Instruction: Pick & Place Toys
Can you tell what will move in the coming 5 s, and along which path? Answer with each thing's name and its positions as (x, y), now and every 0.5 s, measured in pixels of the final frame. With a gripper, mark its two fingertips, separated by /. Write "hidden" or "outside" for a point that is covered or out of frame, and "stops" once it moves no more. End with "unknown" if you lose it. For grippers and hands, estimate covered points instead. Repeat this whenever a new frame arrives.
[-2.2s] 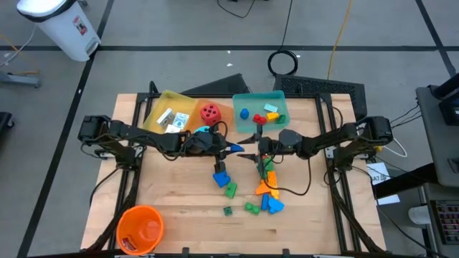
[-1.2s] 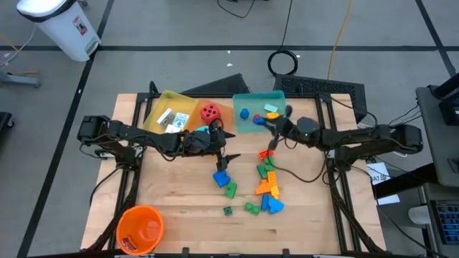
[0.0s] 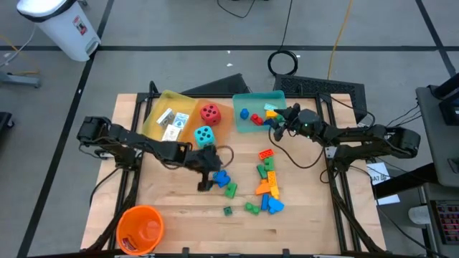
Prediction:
large blue block: (222, 178) (225, 181) (219, 190) (219, 191) (218, 191) (222, 178) (230, 154) (234, 144) (235, 143) (241, 140) (252, 132)
robot's left gripper: (222, 164)/(220, 183) (218, 179)/(217, 197) (223, 178)/(218, 196) (223, 183)/(218, 201) (221, 186)/(216, 202) (222, 184)/(218, 196) (236, 146)/(235, 156) (239, 134)/(239, 145) (241, 135)/(241, 146) stops
robot's right gripper: (266, 119)/(273, 110) (265, 118)/(271, 109) (265, 117)/(271, 109) (266, 118)/(271, 110) (265, 118)/(271, 109) (265, 119)/(271, 110) (260, 124)/(264, 116) (250, 146)/(251, 132) (235, 149)/(236, 139) (234, 147)/(234, 143) (251, 131)/(252, 127)

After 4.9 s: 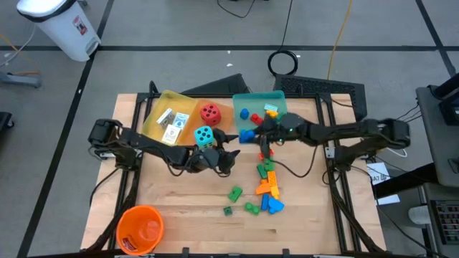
large blue block: (247, 136) (270, 114) (272, 114) (274, 113) stops
green notched block: (235, 193) (235, 193) (235, 193) (235, 193) (235, 193) (235, 193) hidden hidden hidden (235, 189) (246, 189)
robot's left gripper: (238, 136)/(240, 150) (233, 130)/(232, 145) (230, 124)/(231, 139) (231, 129)/(231, 144) (236, 169)/(231, 185) (235, 184)/(238, 198) (233, 185)/(240, 197) (222, 183)/(233, 193) (221, 185)/(232, 193) (223, 185)/(229, 190) (245, 188)/(248, 196)
robot's right gripper: (246, 137)/(246, 133) (267, 115)/(270, 112) (269, 109)/(276, 104) (258, 132)/(262, 121) (260, 158)/(258, 145) (259, 150)/(259, 138) (260, 161)/(258, 149) (260, 164)/(258, 152) (260, 164)/(258, 153) (261, 165)/(259, 154) (258, 186)/(255, 174)

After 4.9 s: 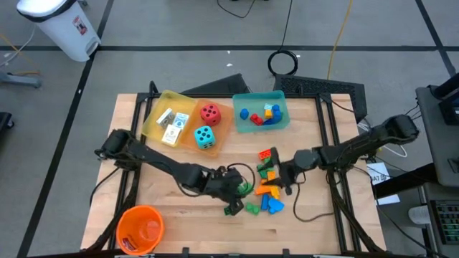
large blue block: (276, 113) (276, 113) (276, 113) (276, 113) (276, 113) (276, 113) (271, 116) stops
green notched block: (245, 189) (250, 188) (251, 189) (250, 191) (258, 161) (278, 123) (279, 115) (270, 106) (257, 118) (246, 123) (246, 123)
robot's left gripper: (241, 187)/(245, 194) (247, 185)/(250, 192) (247, 186)/(250, 192) (245, 170)/(248, 186) (235, 156)/(238, 171) (214, 136)/(218, 147) (213, 129)/(218, 141) (214, 123)/(219, 135) (217, 137)/(221, 146) (230, 189)/(230, 202) (230, 205)/(230, 218)
robot's right gripper: (261, 183)/(257, 172) (255, 196)/(253, 183) (254, 193)/(253, 187) (253, 190)/(252, 185) (260, 164)/(259, 159) (278, 124)/(281, 121) (279, 118)/(282, 115) (270, 107)/(274, 103) (259, 123)/(265, 111) (262, 148)/(264, 133) (263, 151)/(263, 137)

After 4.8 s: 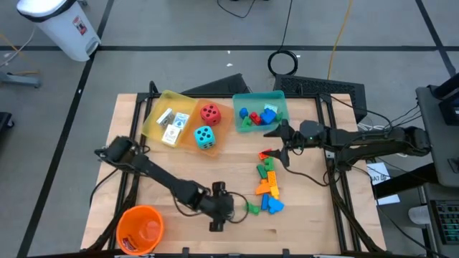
small dark green block: hidden hidden hidden hidden (255, 178) (265, 163) (268, 150) (267, 144) (266, 138) (265, 129) (264, 116)
robot's left gripper: (231, 202)/(230, 216) (229, 206)/(230, 220) (229, 206)/(229, 219) (231, 204)/(230, 210) (252, 180)/(252, 187) (267, 160)/(268, 167) (269, 149)/(268, 154) (267, 137)/(267, 142) (266, 135)/(265, 139) (260, 117)/(259, 131) (233, 107)/(233, 122)
robot's right gripper: (263, 151)/(263, 136) (262, 151)/(263, 136) (262, 151)/(263, 136) (262, 151)/(263, 136) (265, 162)/(262, 146) (268, 162)/(268, 146) (263, 154)/(267, 140) (263, 148)/(268, 137) (261, 139)/(263, 134) (259, 139)/(261, 134) (258, 107)/(260, 103)

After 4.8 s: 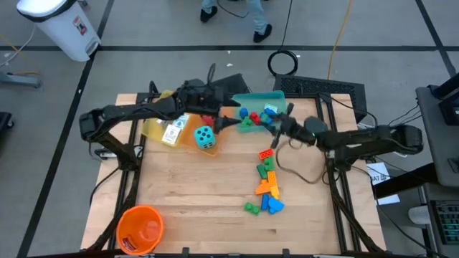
small dark green block: (264, 118) (263, 112) (262, 105) stops
red-orange studded brick: (266, 154) (266, 154) (266, 154) (266, 154) (266, 154) (265, 156) (266, 155) (265, 150) (261, 139) stops
green notched block: (269, 164) (269, 164) (269, 164) (269, 164) (272, 165) (280, 171) (282, 173) stops
robot's left gripper: (241, 107)/(241, 122) (222, 105)/(223, 120) (224, 111)/(224, 126) (226, 117)/(225, 133) (227, 122)/(225, 139) (227, 122)/(225, 139) (227, 122)/(225, 138) (228, 124)/(226, 140) (231, 126)/(234, 141) (250, 131)/(254, 147) (259, 132)/(264, 145)
robot's right gripper: (260, 119)/(262, 115) (255, 106)/(257, 102) (254, 117)/(259, 106) (263, 152)/(263, 139) (269, 157)/(269, 146) (267, 159)/(266, 148) (266, 160)/(265, 151) (266, 149)/(266, 145) (261, 137)/(262, 133) stops

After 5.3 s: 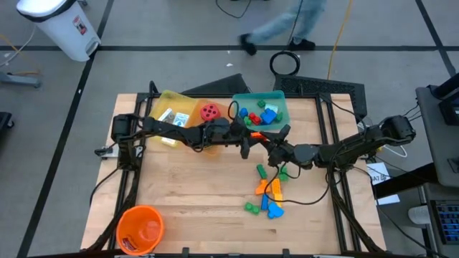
red-orange studded brick: (258, 136) (252, 111) (248, 108) (249, 112) (250, 116) stops
green notched block: (283, 174) (283, 174) (283, 173) (283, 173) (283, 173) (283, 173) (281, 173) (278, 171) (277, 169) stops
robot's left gripper: (260, 133)/(262, 138) (253, 111)/(255, 114) (249, 107)/(251, 110) (244, 102)/(253, 110) (245, 106)/(256, 118) (248, 111)/(257, 123) stops
robot's right gripper: (258, 138)/(260, 135) (262, 137)/(267, 127) (268, 135)/(273, 126) (267, 135)/(272, 125) (268, 147)/(271, 136) (284, 179)/(284, 166) (290, 189)/(290, 179) (286, 188)/(285, 177) (281, 172)/(283, 161) (279, 174)/(281, 165) (277, 173)/(278, 168)

